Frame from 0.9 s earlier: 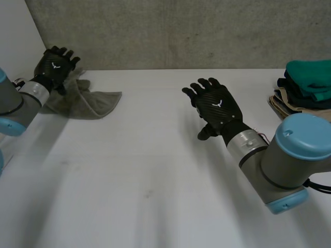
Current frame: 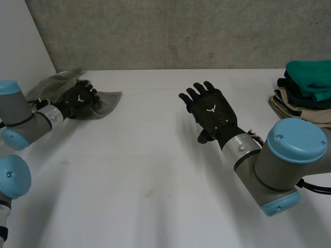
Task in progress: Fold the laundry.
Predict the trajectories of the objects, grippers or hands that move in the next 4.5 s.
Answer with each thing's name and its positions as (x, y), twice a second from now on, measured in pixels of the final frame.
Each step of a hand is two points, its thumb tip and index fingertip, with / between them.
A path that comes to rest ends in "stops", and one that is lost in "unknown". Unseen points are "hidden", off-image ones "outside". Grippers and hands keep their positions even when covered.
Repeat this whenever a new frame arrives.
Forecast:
olive grey towel: (72, 97) (75, 99) (78, 101) (79, 102) (79, 102) (79, 102) (79, 102) (79, 102) (108, 108) (180, 123)
left robot hand: (87, 112)/(98, 98) outside outside (98, 61)/(108, 20) (86, 107)/(95, 94) (93, 106)/(100, 99) (97, 111)/(104, 103) (102, 116)/(109, 108) (113, 103)/(120, 94) (134, 65)/(142, 52)
right robot hand: (200, 141)/(180, 95) (204, 135)/(186, 89) (208, 129)/(192, 83) (213, 124)/(199, 77) (213, 129)/(198, 83) (215, 130)/(199, 85) (215, 130)/(199, 85) (215, 131)/(199, 85) (223, 122)/(210, 75) (245, 99)/(240, 48)

